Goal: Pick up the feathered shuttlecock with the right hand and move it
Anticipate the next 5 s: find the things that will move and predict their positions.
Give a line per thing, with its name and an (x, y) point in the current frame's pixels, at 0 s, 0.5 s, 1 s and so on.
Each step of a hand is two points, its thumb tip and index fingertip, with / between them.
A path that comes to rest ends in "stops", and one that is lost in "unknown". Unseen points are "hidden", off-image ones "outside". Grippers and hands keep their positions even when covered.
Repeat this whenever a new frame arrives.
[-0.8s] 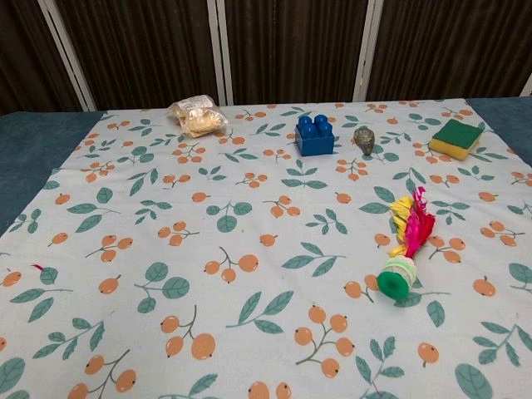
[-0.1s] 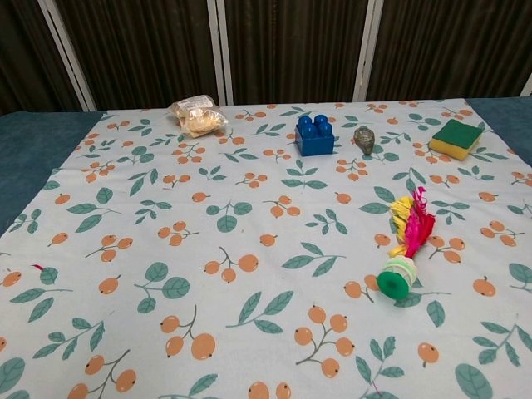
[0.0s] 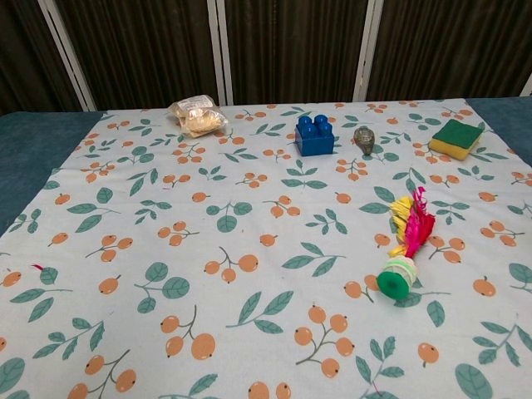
colorful feathered shuttlecock: (407, 243) (407, 243) (407, 243) (407, 243) (407, 243) (406, 243) (404, 245) (402, 236) (412, 195) (439, 150) (450, 147)
right robot hand: outside (508, 185)/(480, 148) (457, 211)/(428, 180) (436, 215)/(411, 191) (427, 217)/(408, 198) (420, 215)/(413, 205) (414, 215)/(412, 207) (412, 203)/(410, 196) (426, 163)/(423, 154) (450, 127)/(448, 118) (464, 123)/(462, 114)

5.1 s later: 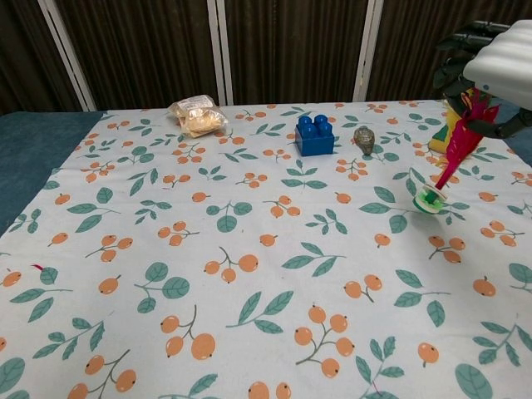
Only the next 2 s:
colorful feathered shuttlecock: (451, 148) (451, 158) (447, 160) (447, 155) (447, 155)
right robot hand: (466, 124)/(464, 115) (473, 139)/(450, 120) (477, 150)/(426, 110) outside outside

